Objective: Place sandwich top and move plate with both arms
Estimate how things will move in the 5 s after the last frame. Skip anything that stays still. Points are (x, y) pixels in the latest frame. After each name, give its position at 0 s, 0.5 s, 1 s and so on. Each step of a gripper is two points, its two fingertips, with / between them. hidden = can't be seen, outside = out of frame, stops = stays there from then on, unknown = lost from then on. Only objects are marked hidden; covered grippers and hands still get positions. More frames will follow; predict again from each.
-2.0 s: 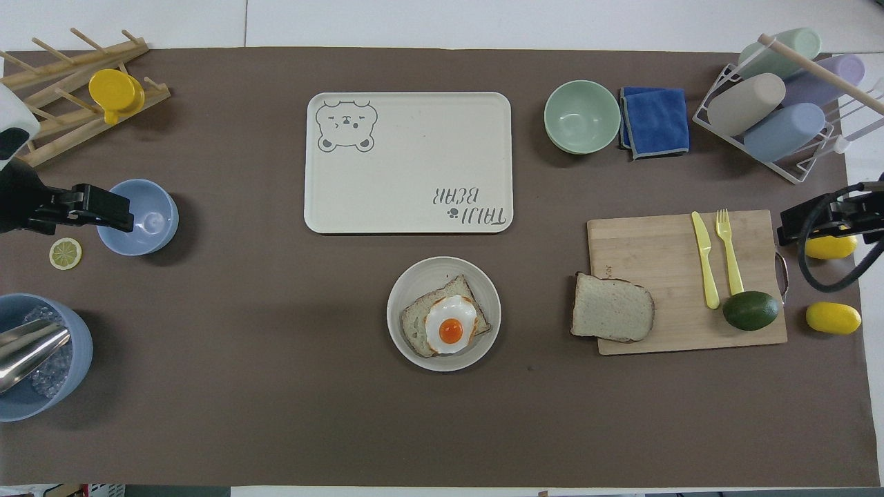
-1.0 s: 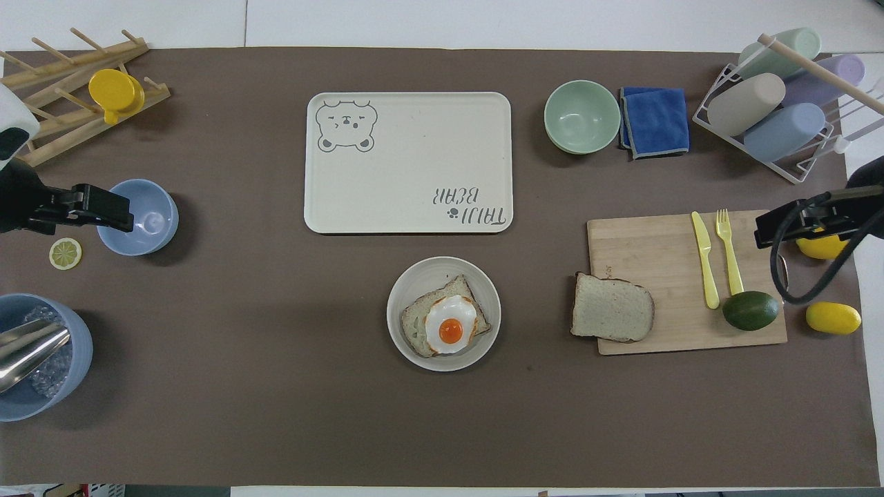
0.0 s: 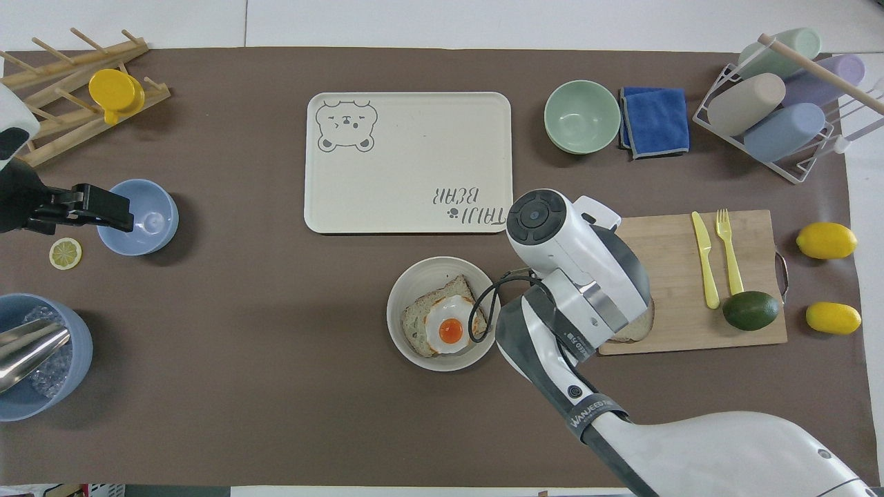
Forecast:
plain bread slice: (610, 308) (610, 308) (609, 307) (601, 305) (464, 321) (457, 315) hidden (456, 313) stops
robot's left gripper: (124, 221)/(50, 225) (124, 221)/(50, 225) (124, 221)/(50, 225) (124, 221)/(50, 225) (124, 221)/(50, 225) (125, 221)/(51, 225) (128, 221)/(54, 225) (182, 231)/(111, 230) (315, 266)/(256, 266) (374, 286)/(325, 289) (393, 295)/(350, 298)
robot's right gripper: (608, 279)/(557, 287) (610, 288)/(561, 296) (603, 293)/(577, 297) (537, 281)/(530, 283) (444, 312)/(438, 313) (444, 301)/(424, 307) (483, 274)/(426, 281) (666, 238)/(596, 238) (781, 233)/(705, 233) (804, 233)/(731, 238) (806, 238)/(732, 244)

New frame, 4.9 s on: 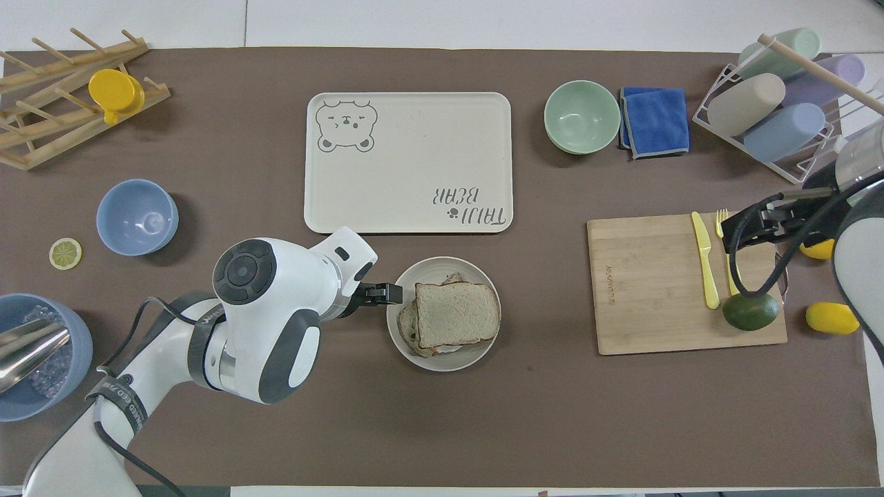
plain bread slice: (456, 313) (456, 313) (456, 313) (456, 313) (450, 301) (439, 269) (423, 178) (406, 144) stops
round white plate: (443, 313) (443, 313) (443, 313) (443, 313) (437, 303) (425, 273) (410, 186) (395, 153) stops
bread slice with fried egg: (442, 316) (442, 316) (442, 316) (442, 316) (436, 306) (423, 276) (406, 191) (393, 158) stops
robot's left gripper: (392, 294)/(346, 297) (401, 302)/(363, 304) (402, 312)/(371, 312) (396, 314)/(382, 314) (394, 315)/(392, 315) (367, 274)/(365, 274) (351, 189)/(349, 190) (340, 156)/(338, 157) (344, 158)/(334, 162) (330, 137)/(287, 151) (222, 131)/(164, 143)
robot's right gripper: (803, 239)/(730, 244) (824, 235)/(750, 240) (836, 232)/(762, 235) (834, 230)/(759, 234) (837, 230)/(762, 234) (836, 230)/(761, 234) (832, 229)/(757, 234) (832, 229)/(757, 234) (832, 229)/(757, 234) (831, 229)/(756, 234) (824, 229)/(749, 235)

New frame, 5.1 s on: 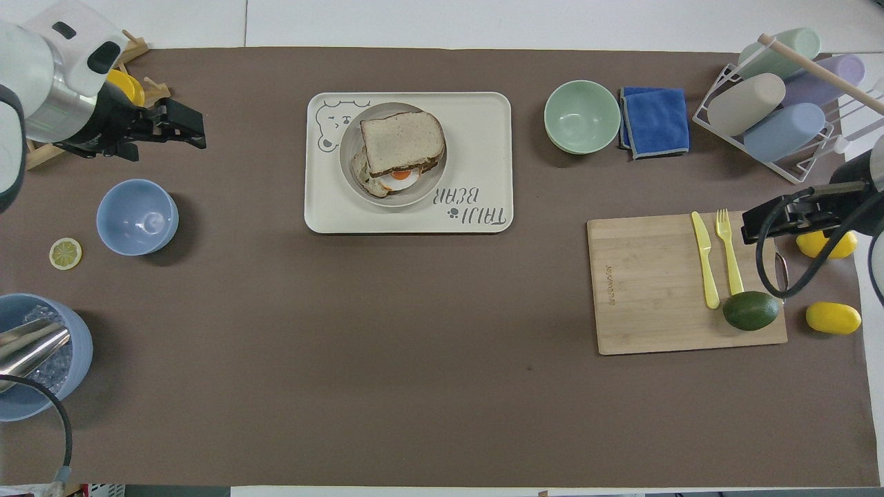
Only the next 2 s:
robot's left gripper: (200, 137)/(137, 150) (158, 207)/(87, 219) (171, 238)/(101, 247) (154, 228)/(82, 238) (155, 227)/(83, 237)

